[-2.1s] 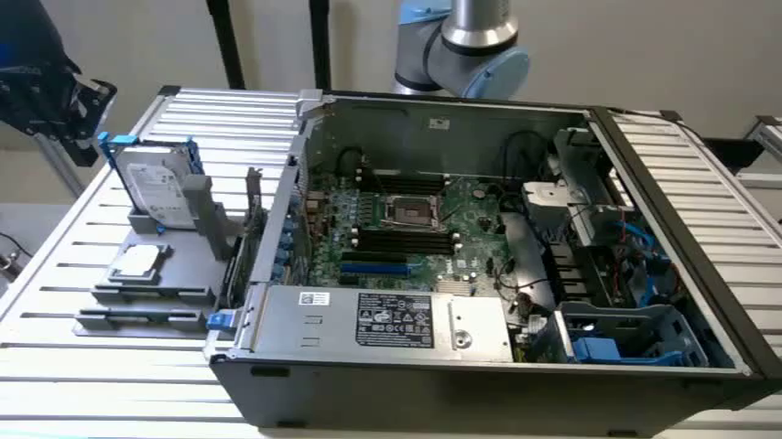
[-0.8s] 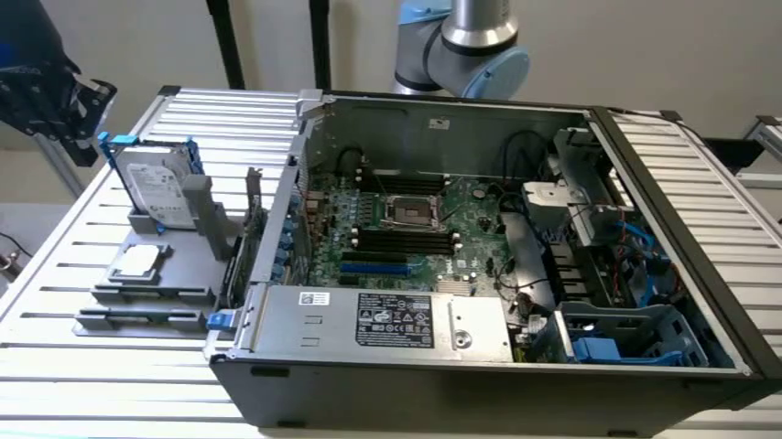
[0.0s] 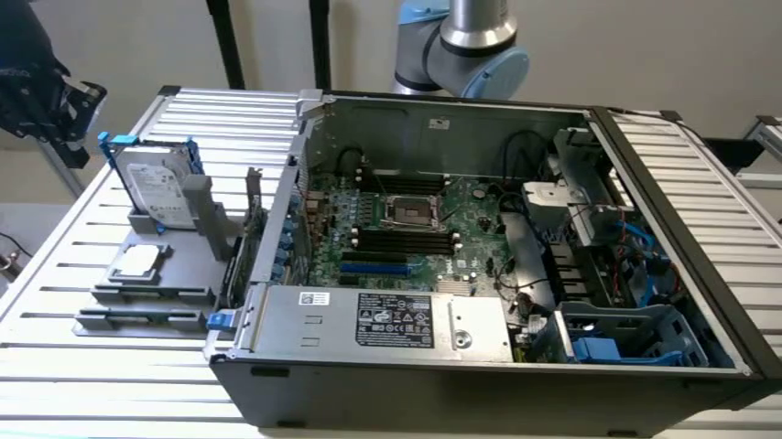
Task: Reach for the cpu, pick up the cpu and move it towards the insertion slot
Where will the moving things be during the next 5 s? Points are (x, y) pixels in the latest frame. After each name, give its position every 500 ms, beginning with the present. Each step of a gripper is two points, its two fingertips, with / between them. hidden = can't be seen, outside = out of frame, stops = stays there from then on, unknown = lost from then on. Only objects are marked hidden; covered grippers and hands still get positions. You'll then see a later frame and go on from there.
black two-finger gripper: (72, 166)/(83, 163) (68, 165)/(86, 163) (59, 163)/(95, 163) (52, 162)/(101, 162) (46, 161)/(105, 162) (50, 171)/(109, 172) (57, 179)/(114, 180) (65, 185)/(121, 187) (71, 192)/(126, 194) (75, 198)/(130, 200) (79, 204)/(133, 205)

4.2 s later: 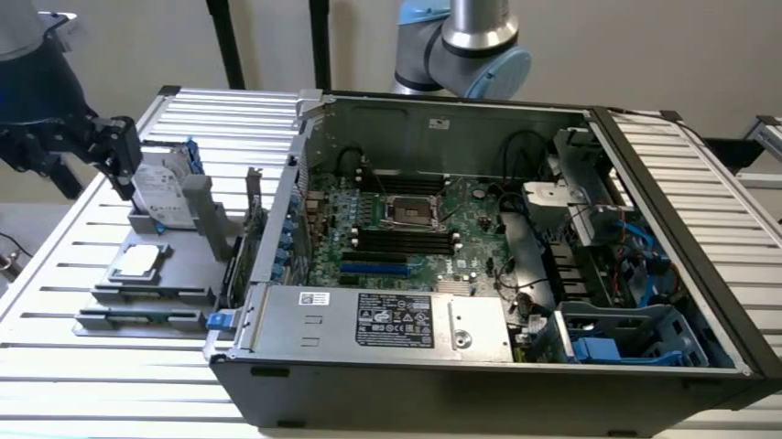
black two-finger gripper: (73, 195)/(128, 196) (77, 200)/(131, 202) (80, 206)/(134, 207) (83, 211)/(137, 212) (87, 217)/(140, 218) (90, 222)/(142, 223) (94, 228)/(144, 229) (96, 232)/(147, 234) (98, 236)/(149, 238) (100, 240)/(150, 241) (103, 245)/(152, 246)

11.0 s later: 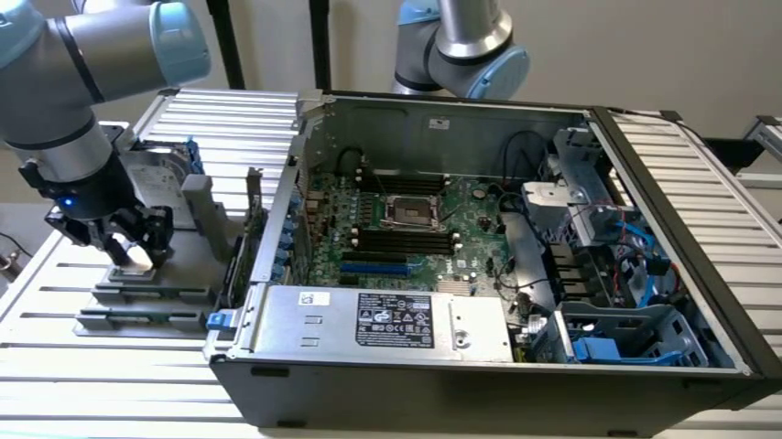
silver cpu chip: (138, 260) (132, 251) (127, 243) (120, 233) (112, 222) (107, 211) (113, 198) (123, 184) (137, 170) (154, 161) (172, 151)
black two-finger gripper: (121, 262)/(159, 262) (115, 254)/(153, 254) (110, 245)/(148, 245) (103, 236)/(141, 236) (94, 225)/(134, 225) (88, 213)/(130, 214) (92, 200)/(136, 200) (102, 186)/(148, 186) (115, 172)/(162, 172) (132, 162)/(180, 163) (149, 152)/(198, 154)

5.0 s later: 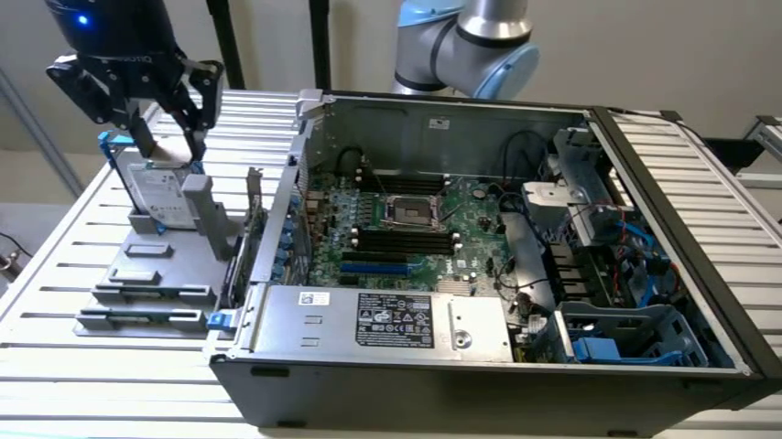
silver cpu chip: (172, 151) (192, 147) (214, 144) (236, 143) (258, 144) (281, 144) (304, 144) (327, 145) (349, 145) (369, 144) (386, 140)
black two-finger gripper: (149, 152)/(198, 154) (168, 148)/(219, 150) (189, 145)/(241, 148) (211, 144)/(262, 146) (234, 145)/(284, 147) (257, 146)/(307, 148) (279, 147)/(329, 149) (301, 147)/(352, 150) (324, 148)/(374, 150) (344, 146)/(394, 148) (362, 142)/(410, 145)

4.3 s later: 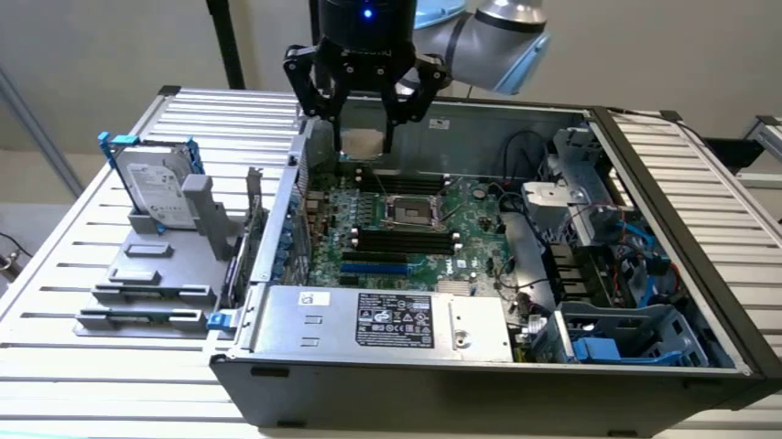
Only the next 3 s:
silver cpu chip: (362, 145) (379, 141) (392, 138) (399, 134) (405, 130) (412, 126) (417, 123)
black two-finger gripper: (337, 148)/(387, 150) (355, 144)/(403, 146) (368, 140)/(415, 142) (375, 136)/(421, 139) (382, 132)/(427, 135) (389, 129)/(433, 131) (395, 126)/(437, 128)

